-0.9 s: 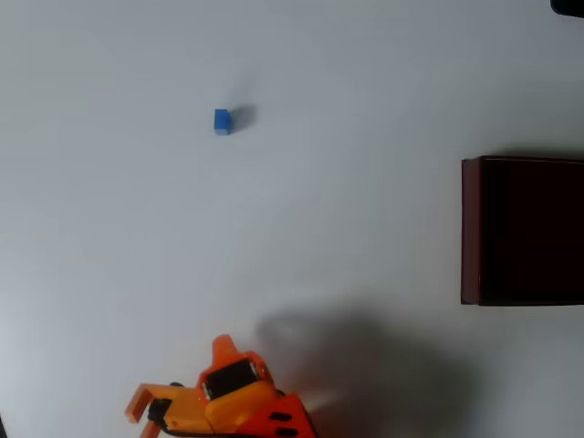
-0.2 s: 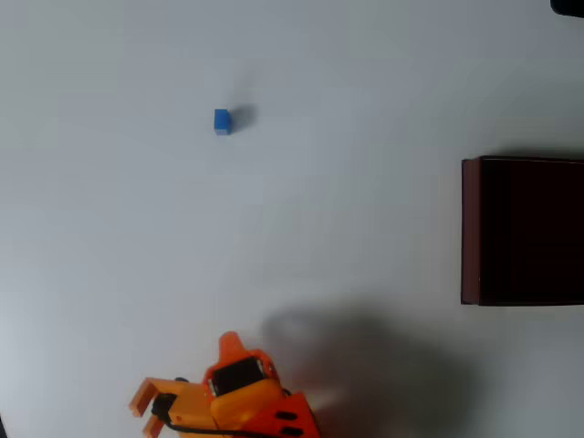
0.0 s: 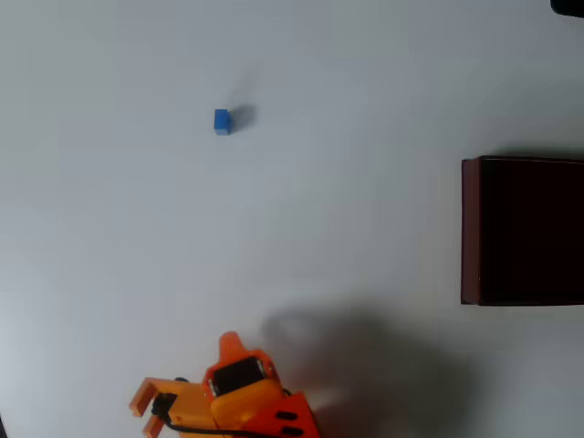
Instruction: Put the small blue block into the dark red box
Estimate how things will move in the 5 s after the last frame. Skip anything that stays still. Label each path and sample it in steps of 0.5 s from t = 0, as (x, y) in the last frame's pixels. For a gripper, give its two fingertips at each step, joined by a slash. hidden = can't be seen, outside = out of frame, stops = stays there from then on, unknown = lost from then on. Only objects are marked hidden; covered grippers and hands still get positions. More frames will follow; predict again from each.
gripper: (234, 347)/(234, 347) (231, 345)/(231, 345) (254, 311)/(270, 299) (239, 252)/(281, 249) (191, 193)/(239, 200) (188, 167)/(236, 174) (204, 155)/(252, 160) (202, 144)/(249, 150) (199, 136)/(245, 141) (200, 138)/(245, 142) (201, 126)/(246, 128)

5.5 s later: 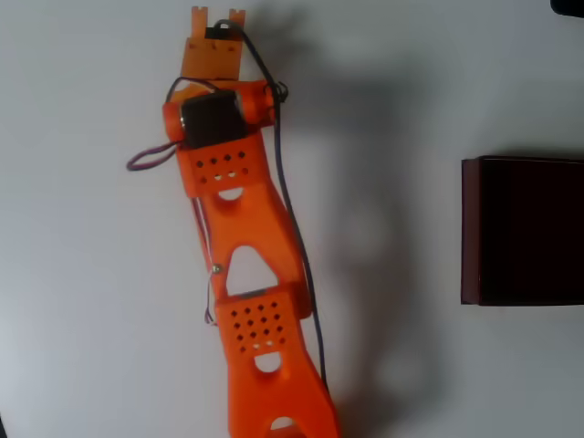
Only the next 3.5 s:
gripper: (212, 124)/(219, 124) (249, 120)/(256, 119) (445, 216)/(452, 213) (538, 253)/(544, 251) (539, 275)/(562, 266) (433, 310)/(434, 309) (263, 333)/(263, 333) (202, 362)/(202, 362)

